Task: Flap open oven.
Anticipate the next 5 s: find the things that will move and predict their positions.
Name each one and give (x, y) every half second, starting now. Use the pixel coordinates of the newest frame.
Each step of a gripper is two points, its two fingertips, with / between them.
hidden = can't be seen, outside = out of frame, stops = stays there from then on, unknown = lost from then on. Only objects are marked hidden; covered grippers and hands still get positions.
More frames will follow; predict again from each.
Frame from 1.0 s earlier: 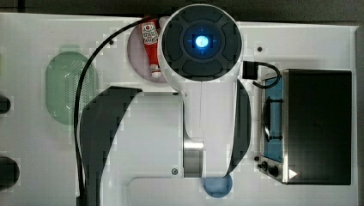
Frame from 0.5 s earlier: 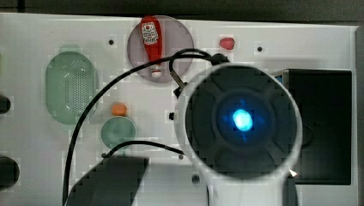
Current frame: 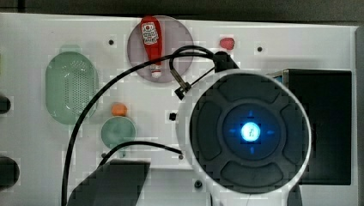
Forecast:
blue oven door with black handle: (273, 118) hidden hidden (273, 118) (273, 118) (273, 118) (273, 118) (273, 118) (272, 118) (255, 118) (243, 117)
gripper: (209, 127)/(195, 109) (211, 127)/(203, 116) (243, 135)/(233, 127) (283, 130)/(272, 126) (294, 125)/(285, 123) (284, 126)/(275, 125) (282, 125)/(273, 124) (281, 122)/(271, 122) (268, 119)/(259, 119) (243, 115)/(234, 116) (222, 121)/(215, 122)

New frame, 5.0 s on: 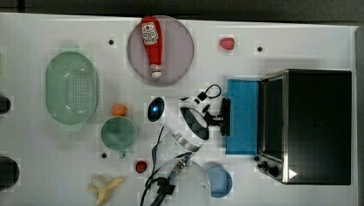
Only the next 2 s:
gripper: (221, 122)/(214, 123) (220, 123)/(213, 123) (207, 114)/(200, 111) (196, 105)/(189, 98) (202, 115)/(195, 106)

